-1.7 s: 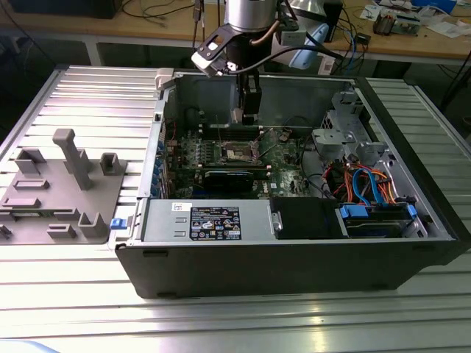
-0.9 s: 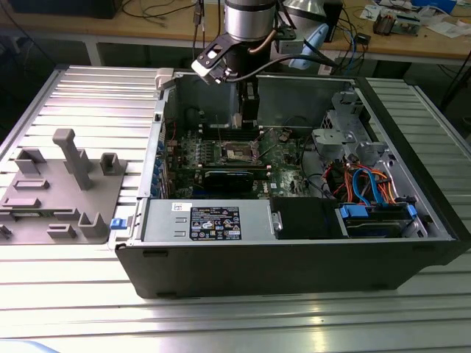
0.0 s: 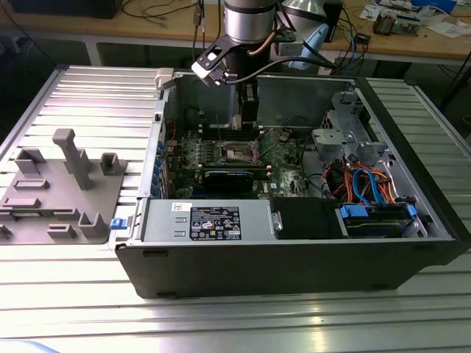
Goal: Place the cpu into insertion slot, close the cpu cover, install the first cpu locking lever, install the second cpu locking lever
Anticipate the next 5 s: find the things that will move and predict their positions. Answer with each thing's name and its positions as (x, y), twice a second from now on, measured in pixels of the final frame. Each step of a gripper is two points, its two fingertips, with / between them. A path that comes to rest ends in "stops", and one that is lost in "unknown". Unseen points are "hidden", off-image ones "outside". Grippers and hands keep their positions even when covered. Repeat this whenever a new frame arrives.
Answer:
silver square CPU: (243, 123) (243, 123) (243, 123) (243, 123) (242, 126) (242, 129) (241, 133) (241, 135) (240, 136) stops
gripper: (246, 129)/(244, 116) (246, 129)/(244, 116) (246, 129)/(244, 116) (246, 130)/(244, 116) (245, 132)/(243, 119) (245, 135)/(243, 122) (244, 139)/(242, 126) (243, 142)/(241, 128) (243, 144)/(241, 130) stops

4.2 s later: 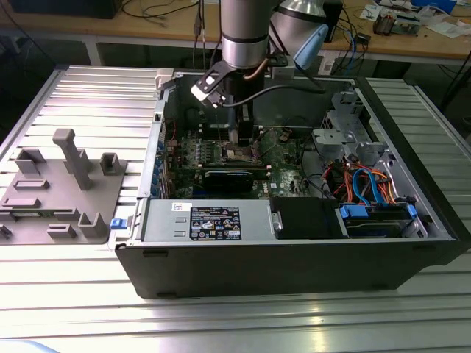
silver square CPU: (240, 137) (240, 139) (240, 141) (239, 143) (239, 146) (238, 148) stops
gripper: (242, 144)/(241, 131) (242, 146)/(241, 132) (242, 148)/(240, 135) (241, 151)/(240, 138) (241, 153)/(239, 140) (241, 155)/(239, 142) (240, 157)/(239, 144) stops

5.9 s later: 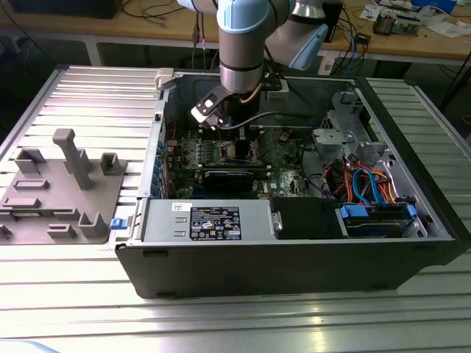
gripper: (240, 160)/(238, 145) (240, 158)/(239, 143) (240, 156)/(239, 140) (239, 153)/(239, 144) (239, 149)/(239, 148) (239, 149)/(239, 148) stops

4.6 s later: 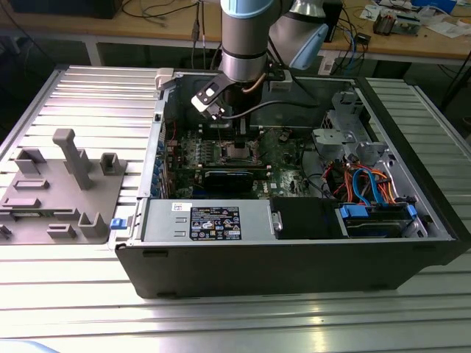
gripper: (239, 147)/(239, 147) (239, 145)/(239, 145) (239, 145)/(239, 145) (239, 145)/(239, 145) (239, 144)/(239, 144) (239, 144)/(239, 144) (239, 144)/(239, 144) (239, 142)/(239, 142) (240, 139)/(240, 139) (240, 137)/(240, 137) (240, 134)/(240, 134)

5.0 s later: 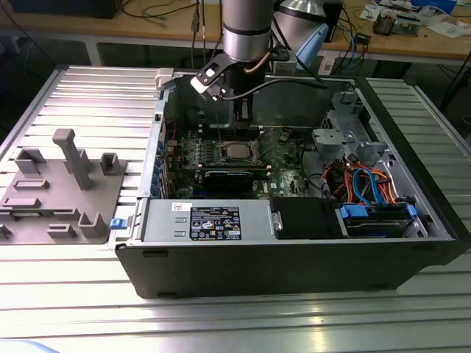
gripper: (240, 134)/(240, 134) (241, 132)/(241, 131) (241, 131)/(241, 131) (241, 131)/(241, 131) (245, 131)/(245, 131) (246, 131)/(246, 131) (246, 131)/(246, 131) (246, 131)/(246, 131) (246, 130)/(246, 130) (247, 126)/(247, 126) (248, 126)/(248, 126)

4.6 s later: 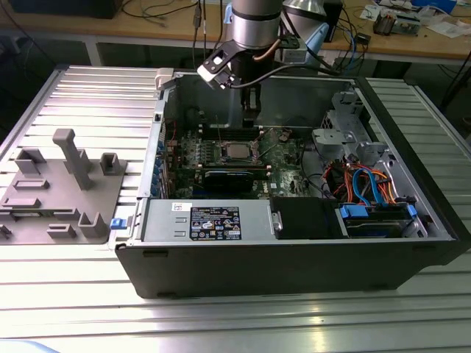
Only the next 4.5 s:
gripper: (247, 126)/(247, 126) (249, 126)/(249, 126) (250, 126)/(250, 126) (250, 126)/(250, 126) (252, 126)/(252, 126) (256, 126)/(256, 126) (261, 127)/(261, 127) (266, 127)/(266, 127) (270, 128)/(270, 127) (274, 128)/(274, 128)

